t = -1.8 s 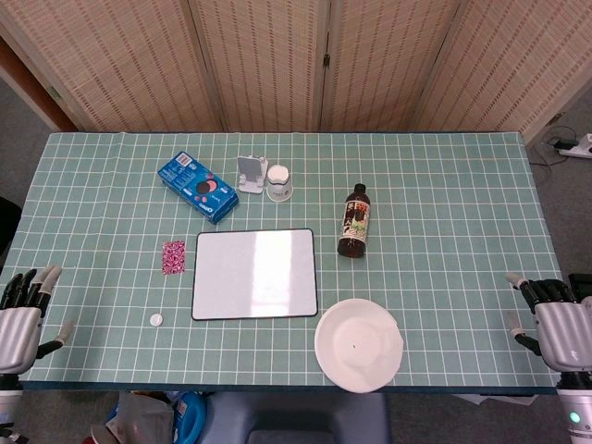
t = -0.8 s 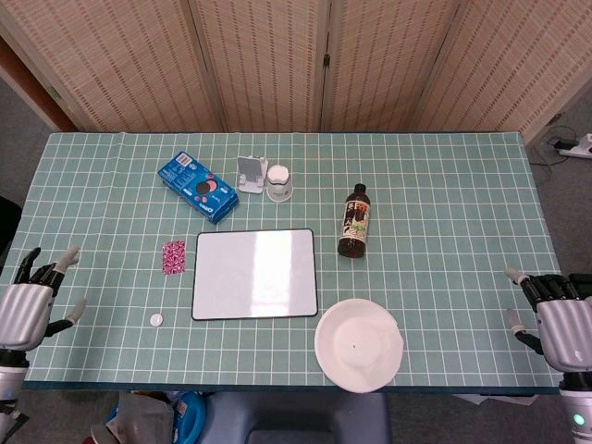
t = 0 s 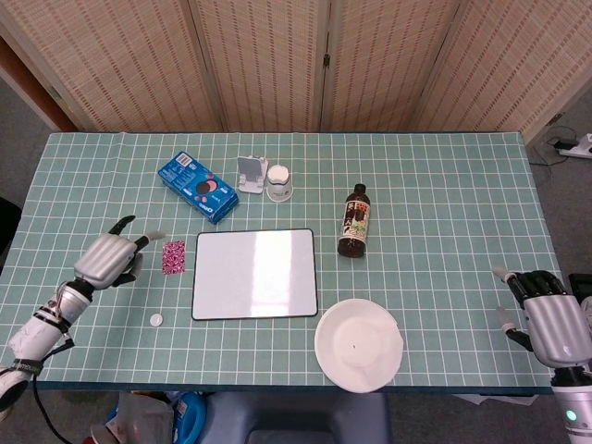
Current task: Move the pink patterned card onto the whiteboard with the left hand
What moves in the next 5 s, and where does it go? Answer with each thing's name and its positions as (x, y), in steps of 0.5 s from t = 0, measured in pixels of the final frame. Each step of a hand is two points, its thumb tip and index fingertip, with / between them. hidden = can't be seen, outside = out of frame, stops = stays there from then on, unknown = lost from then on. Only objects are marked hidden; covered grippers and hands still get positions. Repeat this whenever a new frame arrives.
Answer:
pink patterned card: (174, 257) (174, 257) (174, 257) (171, 258) (162, 263) (161, 264) (159, 267) stops
left robot hand: (140, 256)/(163, 235) (149, 260)/(170, 240) (154, 262)/(171, 245) (150, 264)/(163, 251) (139, 265)/(152, 252) (149, 265)/(162, 248) (147, 268)/(159, 253) (150, 269)/(164, 244) (155, 270)/(172, 233) (155, 275)/(173, 234) (147, 274)/(164, 248)
right robot hand: (500, 309)/(494, 270) (502, 310)/(496, 270) (504, 310)/(499, 270) (505, 311)/(500, 272) (508, 311)/(505, 273) stops

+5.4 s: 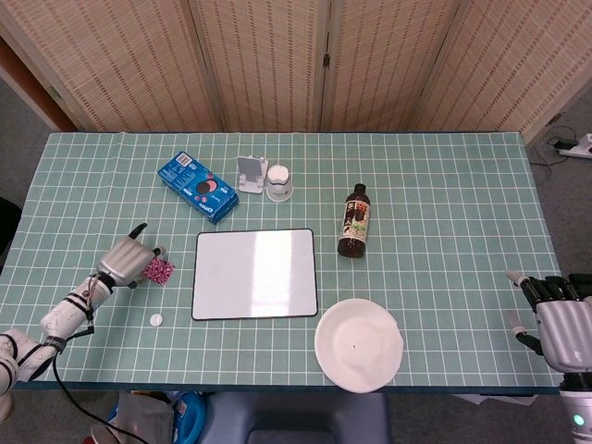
pink patterned card: (157, 269) (157, 269) (157, 269) (157, 270) (156, 271) (157, 268) (178, 263) (213, 266) (229, 274) stops
left robot hand: (145, 277)/(163, 252) (146, 277)/(162, 254) (146, 277)/(161, 255) (146, 277)/(161, 255) (145, 277)/(160, 255) (145, 274)/(159, 250) (166, 272)/(181, 245) (201, 273)/(217, 247) (213, 279)/(234, 251) (183, 287)/(202, 257) (160, 308)/(180, 280)
right robot hand: (511, 312)/(508, 273) (511, 312)/(508, 273) (512, 312)/(510, 273) (512, 312)/(510, 273) (512, 312)/(510, 273) (513, 312)/(510, 272) (517, 312)/(513, 273) (523, 314)/(521, 275) (527, 316)/(525, 276) (523, 314)/(520, 274) (516, 312)/(513, 273)

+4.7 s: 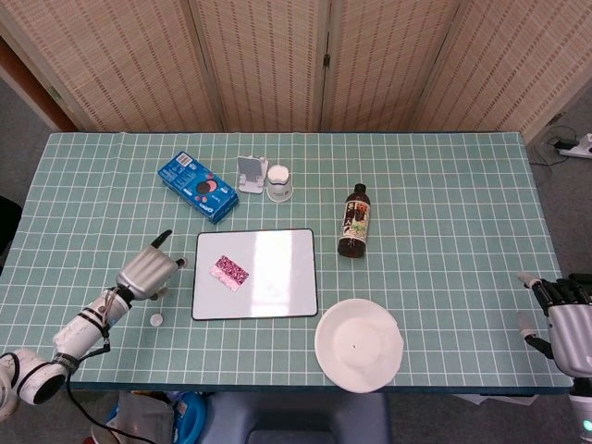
small white round magnet: (156, 320) (156, 320) (156, 320) (156, 320) (156, 320) (156, 320) (157, 319) (158, 312) (175, 289) (208, 278) (226, 275)
left robot hand: (167, 291)/(186, 262) (155, 319)/(176, 292) (151, 327)/(169, 304) (151, 327)/(166, 307) (151, 327)/(163, 309) (151, 327)/(163, 309) (151, 325)/(163, 308) (152, 319)/(164, 300) (170, 297)/(180, 277) (203, 285)/(213, 267) (222, 282)/(233, 265)

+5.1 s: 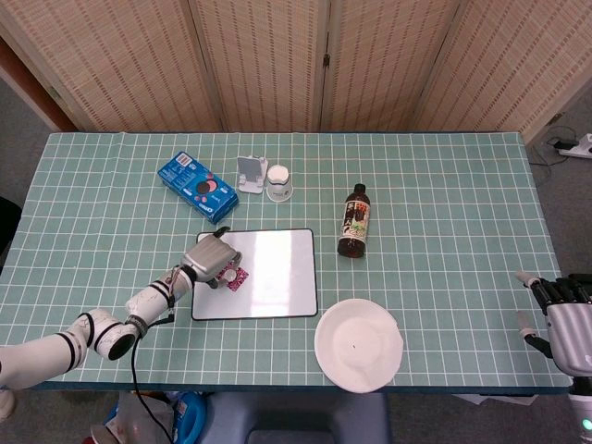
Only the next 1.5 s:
left robot hand: (225, 281)/(236, 265) (221, 279)/(235, 257) (202, 269)/(217, 239) (177, 256)/(187, 221)

